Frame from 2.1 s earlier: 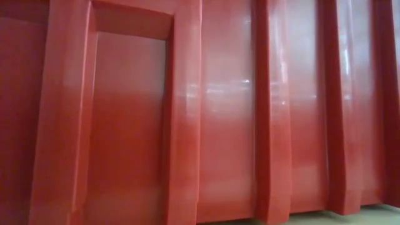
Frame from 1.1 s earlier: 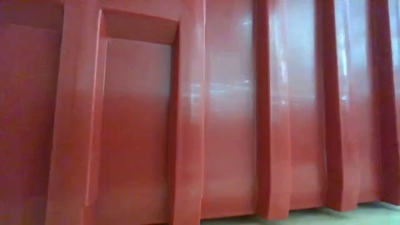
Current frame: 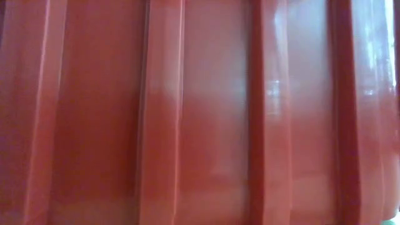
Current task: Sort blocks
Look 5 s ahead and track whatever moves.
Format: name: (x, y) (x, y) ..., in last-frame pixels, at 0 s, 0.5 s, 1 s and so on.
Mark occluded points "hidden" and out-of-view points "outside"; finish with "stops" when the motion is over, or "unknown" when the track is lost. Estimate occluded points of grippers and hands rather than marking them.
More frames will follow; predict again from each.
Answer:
red plastic bin: (199, 112) (199, 112) (199, 112) (191, 112) (183, 112) (174, 112) (175, 112) (176, 112) (195, 112) (199, 112) (199, 112)

